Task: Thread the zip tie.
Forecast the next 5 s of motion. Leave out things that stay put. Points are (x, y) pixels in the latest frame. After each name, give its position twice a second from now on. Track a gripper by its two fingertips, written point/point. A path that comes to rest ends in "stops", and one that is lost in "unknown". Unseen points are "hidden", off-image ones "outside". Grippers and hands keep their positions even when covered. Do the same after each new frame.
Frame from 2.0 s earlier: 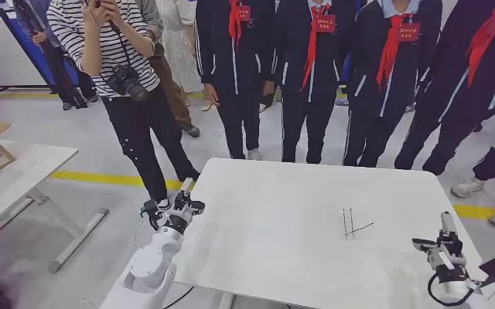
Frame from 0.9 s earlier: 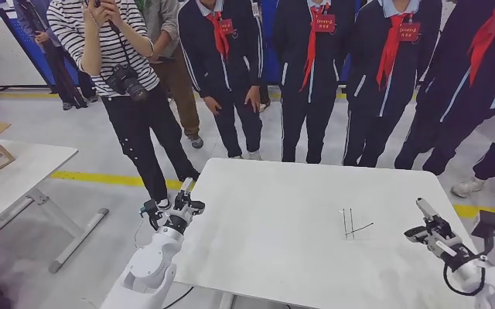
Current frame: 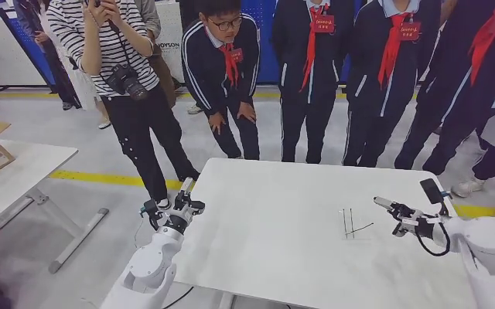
robot's right gripper: (375, 198)/(395, 228) (372, 198)/(397, 224) (359, 203)/(392, 224) (361, 211)/(386, 231) (363, 209)/(387, 230) (360, 205)/(386, 226) (364, 213)/(383, 228) (366, 218)/(377, 226) (370, 222)/(370, 223) (374, 215)/(374, 215) (374, 216)/(374, 216)

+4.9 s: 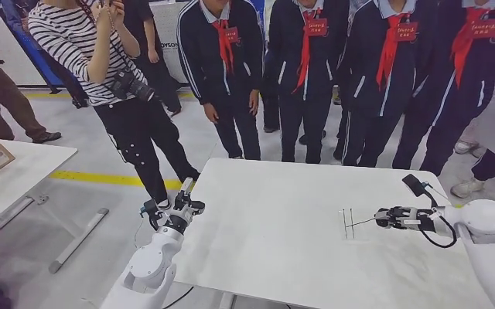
black zip tie: (362, 222) (346, 224) (329, 223) (314, 219) (309, 218) (300, 217) (296, 215) (293, 216) (290, 214) (288, 212) (283, 216)
robot's left gripper: (198, 202)/(189, 176) (198, 202)/(189, 176) (198, 202)/(189, 176) (198, 202)/(189, 176) (208, 206)/(201, 179) (223, 222)/(225, 194) (239, 232)/(239, 199) (246, 233)/(246, 199) (257, 239)/(254, 202) (263, 238)/(259, 200) (276, 238)/(263, 195)
robot's right gripper: (374, 216)/(375, 216) (352, 217)/(353, 217) (348, 219)/(348, 219) (325, 217)/(325, 218) (323, 214)/(323, 214) (314, 213)/(314, 213) (308, 210)/(309, 210) (305, 211)/(305, 211) (299, 207)/(299, 207) (297, 208)/(297, 208) (290, 213)/(291, 213)

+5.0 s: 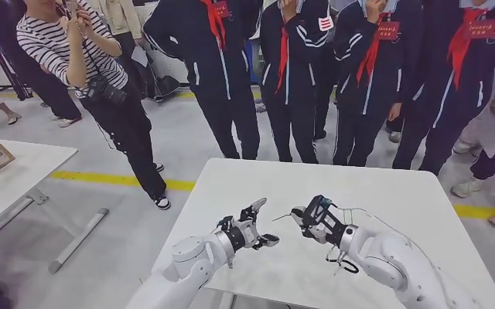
robot's left gripper: (276, 238)/(263, 195) (281, 236)/(264, 192) (287, 241)/(271, 196) (286, 243)/(270, 199) (285, 236)/(274, 204) (283, 220)/(283, 218) (284, 222)/(284, 221) (280, 218)/(279, 218) stops
robot's right gripper: (290, 213)/(291, 213) (291, 213)/(291, 213) (289, 218)/(289, 217) (289, 218)/(289, 217) (289, 218)/(289, 217) (289, 218)/(289, 217) (289, 218)/(289, 218) (288, 231)/(309, 202) (295, 231)/(320, 206) (303, 225)/(315, 224) (306, 224)/(311, 231)

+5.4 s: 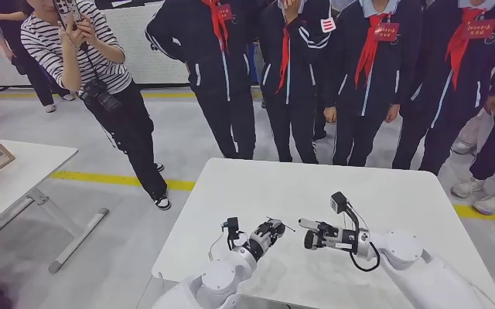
black zip tie: (282, 223) (282, 222) (282, 222) (282, 222) (284, 226) (285, 230) stops
robot's left gripper: (280, 219)/(280, 218) (280, 218)/(280, 218) (281, 218)/(281, 217) (282, 218)/(282, 218) (282, 219)/(282, 219) (281, 232)/(283, 210) (278, 244)/(285, 218) (284, 246)/(288, 219) (283, 242)/(284, 212) (285, 242)/(285, 211) (287, 240)/(287, 212)
robot's right gripper: (301, 220)/(304, 239) (297, 219)/(301, 240) (297, 217)/(301, 239) (293, 224)/(294, 233) (292, 231)/(292, 231) (292, 233)/(292, 233) (298, 234)/(298, 234) stops

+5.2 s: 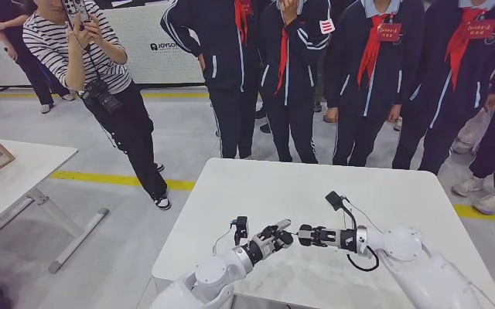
black zip tie: (286, 233) (287, 233) (287, 232) (283, 228) (283, 224) (283, 223) (283, 223) (281, 219) (277, 213) (271, 205) (264, 196)
robot's left gripper: (289, 234)/(289, 217) (290, 228)/(290, 228) (290, 229)/(291, 229) (287, 226)/(287, 225) (287, 221)/(287, 221) (287, 221)/(287, 221) (287, 221)/(287, 221) (289, 218)/(289, 218) (290, 216)/(290, 215) (276, 209)/(276, 208) (267, 193)/(266, 192)
robot's right gripper: (297, 234)/(297, 234) (297, 234)/(297, 234) (302, 227)/(306, 231) (320, 223)/(321, 232) (330, 221)/(344, 225) (345, 213)/(368, 218) (344, 214)/(376, 219) stops

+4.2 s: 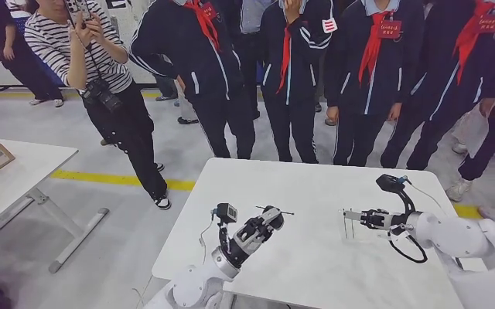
black zip tie: (275, 210) (268, 201) (269, 202) (275, 215) (273, 222) (272, 222) (274, 218) (276, 213) stops
robot's left gripper: (279, 207)/(278, 207) (271, 199)/(271, 198) (271, 196)/(271, 196) (279, 217)/(279, 217) (276, 219)/(276, 218) (277, 221)/(278, 221) (281, 215)/(281, 215) (280, 210)/(280, 210) stops
robot's right gripper: (344, 214)/(376, 219) (344, 214)/(376, 219) (344, 214)/(376, 219) (344, 214)/(376, 219) (344, 214)/(376, 219) (344, 214)/(376, 219) (344, 214)/(376, 219) (348, 211)/(381, 213) (339, 218)/(371, 207) (344, 212)/(378, 207) (343, 217)/(377, 214)

